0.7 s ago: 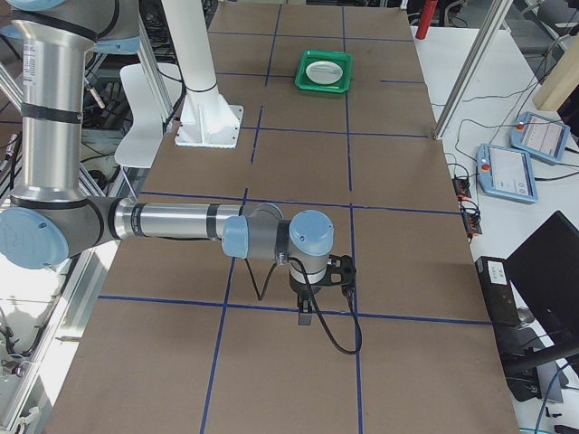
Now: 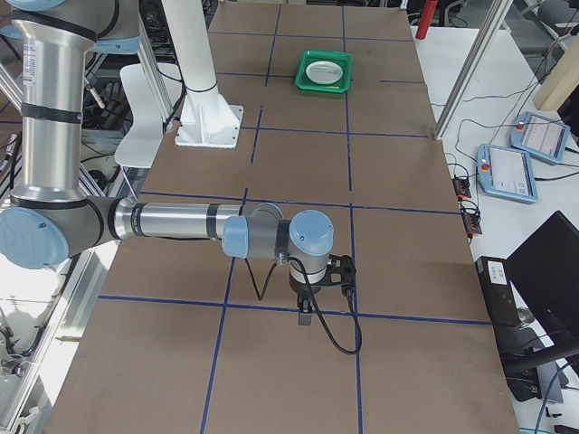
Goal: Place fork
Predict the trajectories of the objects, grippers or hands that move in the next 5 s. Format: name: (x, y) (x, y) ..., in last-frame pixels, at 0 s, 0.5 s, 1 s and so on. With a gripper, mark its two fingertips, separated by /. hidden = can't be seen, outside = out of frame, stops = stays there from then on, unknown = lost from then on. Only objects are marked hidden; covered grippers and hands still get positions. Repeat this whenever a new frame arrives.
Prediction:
robot's left gripper: outside outside/(322, 0) (328, 7)/(326, 14) (331, 26)/(329, 34) (325, 51)/(322, 59) (322, 64)/(319, 73) (321, 69)/(319, 75) stops

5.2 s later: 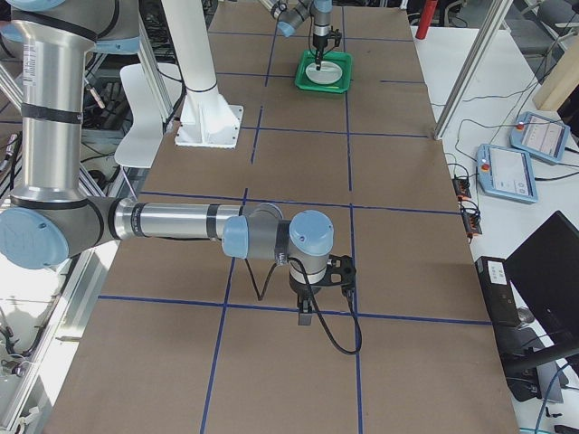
pale plastic fork: (322, 70) (322, 68) (324, 64) (326, 59) (327, 51) (329, 39) (330, 26) (331, 19) hidden hidden hidden
robot's left gripper: (317, 73)/(316, 74) (318, 70)/(318, 70) (323, 59)/(323, 60) (321, 60)/(321, 60) (321, 61)/(321, 62) (323, 54)/(322, 61) (329, 34)/(328, 41) outside/(323, 9) outside/(318, 2) stops

